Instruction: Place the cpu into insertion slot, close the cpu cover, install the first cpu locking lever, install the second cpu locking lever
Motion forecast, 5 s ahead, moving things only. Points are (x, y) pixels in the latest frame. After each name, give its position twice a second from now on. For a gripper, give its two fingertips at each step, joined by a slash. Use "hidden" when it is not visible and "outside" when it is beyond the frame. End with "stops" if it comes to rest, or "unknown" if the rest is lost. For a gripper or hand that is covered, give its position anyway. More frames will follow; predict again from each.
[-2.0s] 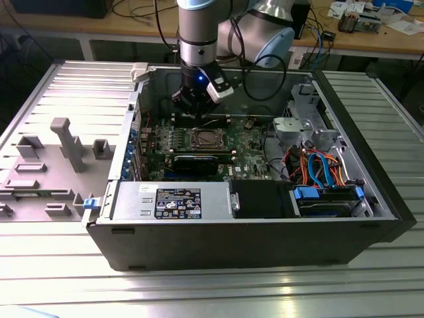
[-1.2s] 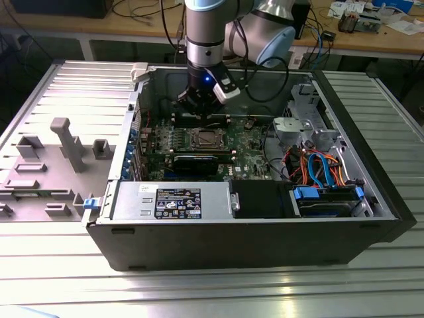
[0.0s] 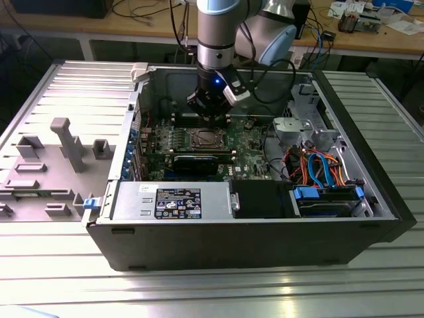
gripper: (211, 127)/(211, 127) (213, 127)/(213, 127) (215, 128)/(214, 128) (213, 128)/(213, 128) (207, 128)/(207, 128) (202, 127)/(201, 127) stops

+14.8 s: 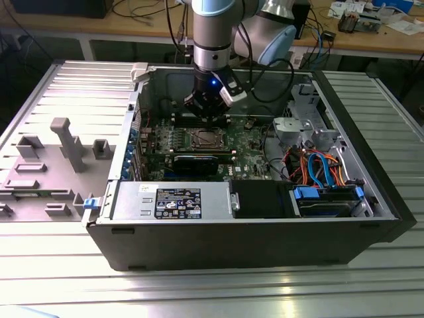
gripper: (209, 128)/(209, 128) (211, 128)/(211, 128) (212, 128)/(212, 128) (215, 128)/(215, 128) (209, 126)/(209, 126) (200, 126)/(200, 126) (200, 126)/(199, 126) (200, 125)/(200, 125) (201, 125)/(200, 126) (204, 126)/(204, 126) (208, 126)/(207, 126)

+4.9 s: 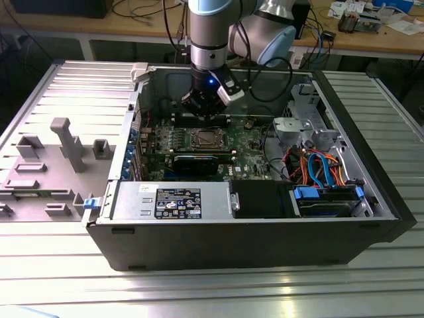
gripper: (207, 126)/(207, 126) (211, 127)/(211, 127) (213, 127)/(213, 127) (213, 127)/(213, 127) (213, 125)/(213, 125) (214, 124)/(213, 124) (214, 127)/(214, 127) (214, 130)/(214, 130) stops

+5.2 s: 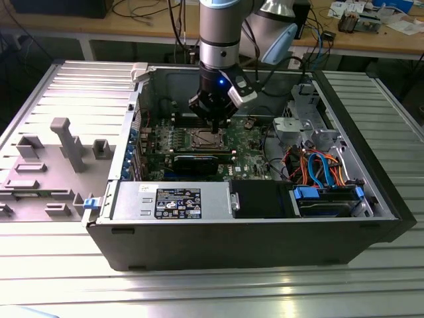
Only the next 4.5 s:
gripper: (215, 131)/(215, 131) (215, 131)/(215, 131) (216, 130)/(215, 130) (215, 130)/(215, 130) (215, 130)/(215, 130) (216, 131)/(215, 131) (216, 134)/(216, 134) (216, 137)/(216, 137) (215, 142)/(214, 142) (207, 143)/(207, 143)

